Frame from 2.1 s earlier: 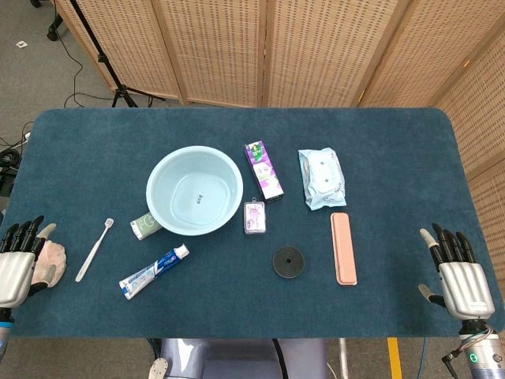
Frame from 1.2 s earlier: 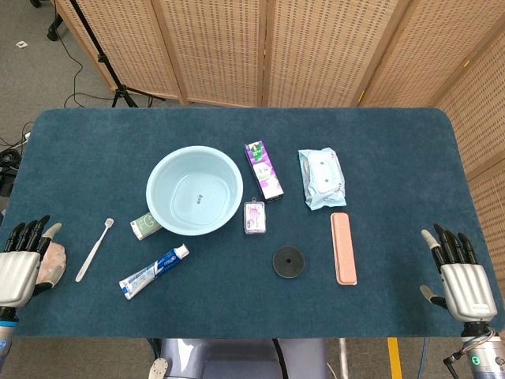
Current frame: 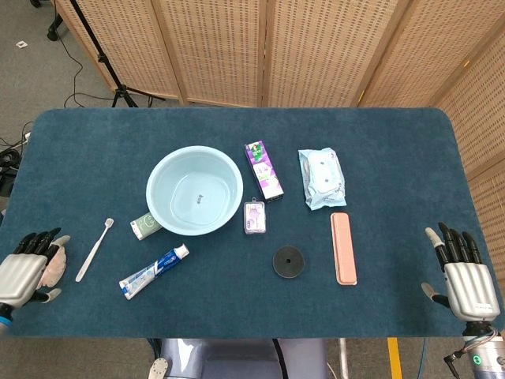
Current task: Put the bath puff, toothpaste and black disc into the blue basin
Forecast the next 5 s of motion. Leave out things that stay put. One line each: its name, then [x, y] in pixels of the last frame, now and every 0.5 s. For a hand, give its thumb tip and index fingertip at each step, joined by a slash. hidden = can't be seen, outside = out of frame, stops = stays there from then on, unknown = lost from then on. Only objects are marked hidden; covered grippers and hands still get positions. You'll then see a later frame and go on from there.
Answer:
pink bath puff: [40, 265] [40, 265] [40, 265] [42, 264] [44, 263] [45, 262] [63, 232] [125, 194] [183, 171] [200, 175] [210, 189]
left robot hand: [60, 291]/[69, 238] [21, 319]/[43, 265] [0, 304]/[13, 253] [13, 292]/[28, 242] [36, 283]/[52, 239] [44, 277]/[55, 246] [64, 247]/[69, 218] [127, 211]/[131, 181] [183, 188]/[187, 159] [198, 200]/[202, 157] [185, 204]/[193, 167]
right robot hand: [423, 284]/[427, 229] [425, 283]/[429, 229] [420, 285]/[424, 230] [419, 285]/[423, 231] [420, 284]/[425, 230] [422, 283]/[429, 228] [423, 283]/[431, 228] [425, 282]/[436, 227] [432, 280]/[447, 225] stops

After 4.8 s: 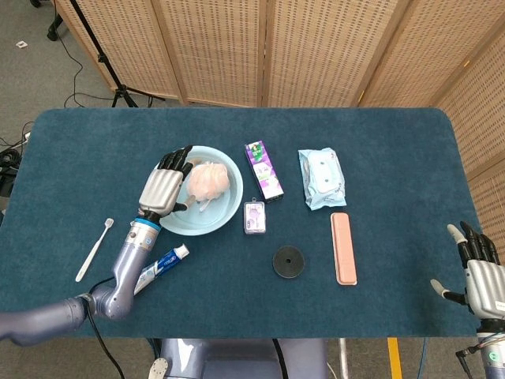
pink bath puff: [208, 182] [214, 200] stops
left robot hand: [194, 197]/[200, 159] [171, 214]/[181, 178] [112, 240]/[117, 217] [96, 242]/[98, 219] [106, 242]/[106, 220] [124, 240]/[122, 218] [143, 244]/[141, 222] [149, 269]/[151, 246] [137, 283]/[141, 258] [125, 284]/[126, 260] [130, 285]/[131, 261]

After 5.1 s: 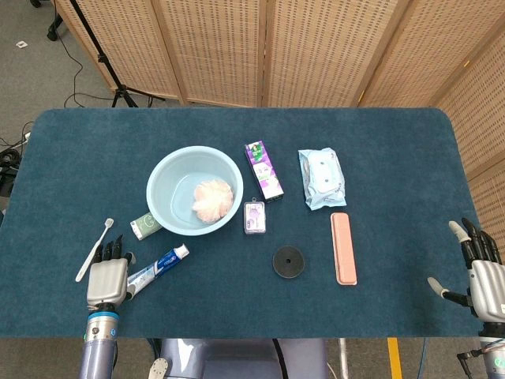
left robot hand: [133, 286]/[134, 261] [152, 302]/[158, 266] [159, 321]/[170, 284] [152, 330]/[166, 295] [142, 340]/[159, 302] [122, 330]/[132, 295] [115, 315]/[120, 281] [138, 302]/[143, 265] [144, 287]/[151, 250] [150, 289]/[159, 255] [150, 288]/[157, 259]

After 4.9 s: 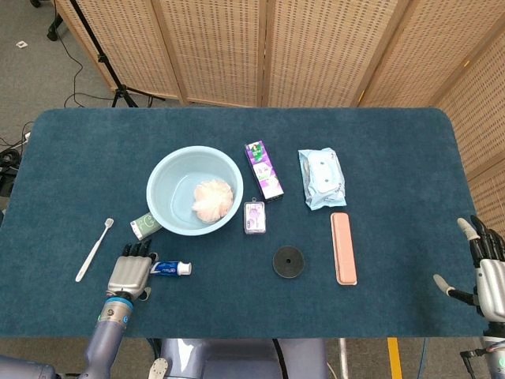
blue and white toothpaste tube: [154, 268] [153, 275] [158, 267] [162, 260] [165, 249] [171, 217] [180, 190] [193, 189] [199, 193] stops
left robot hand: [149, 289]/[157, 258] [151, 283]/[157, 264] [157, 275]/[162, 256] [163, 266]/[166, 249] [168, 254]/[171, 238] [173, 224]/[176, 208] [180, 198]/[183, 182] [190, 197]/[194, 173] [180, 204]/[185, 164] [113, 242]/[122, 193] [77, 288]/[87, 238]
right robot hand: [435, 275]/[459, 220] [436, 275]/[461, 219] [436, 275]/[461, 219] [436, 275]/[461, 219] [438, 275]/[463, 219] [439, 275]/[463, 219] [441, 276]/[465, 220] [440, 276]/[464, 222] [439, 276]/[462, 222] [429, 280]/[447, 224] [417, 287]/[427, 231]

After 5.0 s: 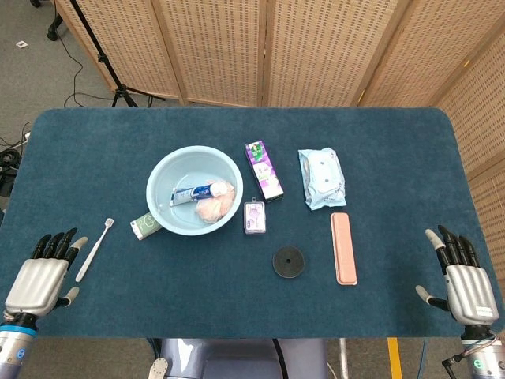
left robot hand: [77, 288]/[87, 238] [75, 302]/[80, 252] [77, 301]/[81, 251] [78, 301]/[83, 252] [80, 301]/[85, 252] [82, 302]/[87, 253] [83, 303]/[89, 255] [87, 306]/[92, 259] [90, 309]/[97, 262] [94, 312]/[102, 265] [98, 315]/[107, 268]
right robot hand: [417, 287]/[427, 231] [391, 305]/[384, 247] [339, 310]/[316, 261] [317, 301]/[295, 255] [317, 291]/[297, 243] [314, 293]/[294, 247] [306, 293]/[284, 251] [299, 286]/[277, 247] [294, 284]/[272, 247] [292, 280]/[273, 244] [292, 277]/[275, 244]

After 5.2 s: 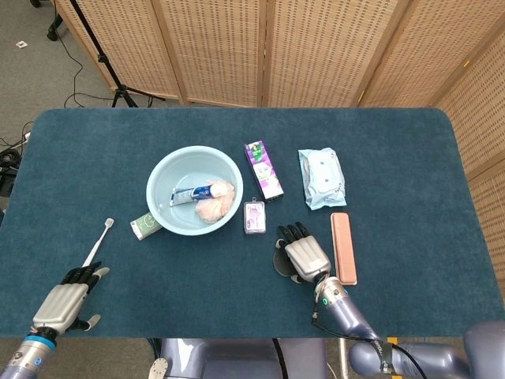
black disc: [289, 261] [294, 256] [297, 243] [287, 230] [271, 220] [254, 207] [236, 198] [212, 204] [197, 212] [190, 216] [190, 216]
right robot hand: [292, 276]/[278, 245] [297, 272]/[284, 239] [301, 259]/[286, 226] [291, 246]/[276, 213] [276, 235]/[259, 203] [258, 223]/[241, 192] [242, 213]/[223, 183] [218, 219]/[198, 190] [209, 223]/[186, 184] [222, 216]/[200, 174] [286, 209]/[265, 159]

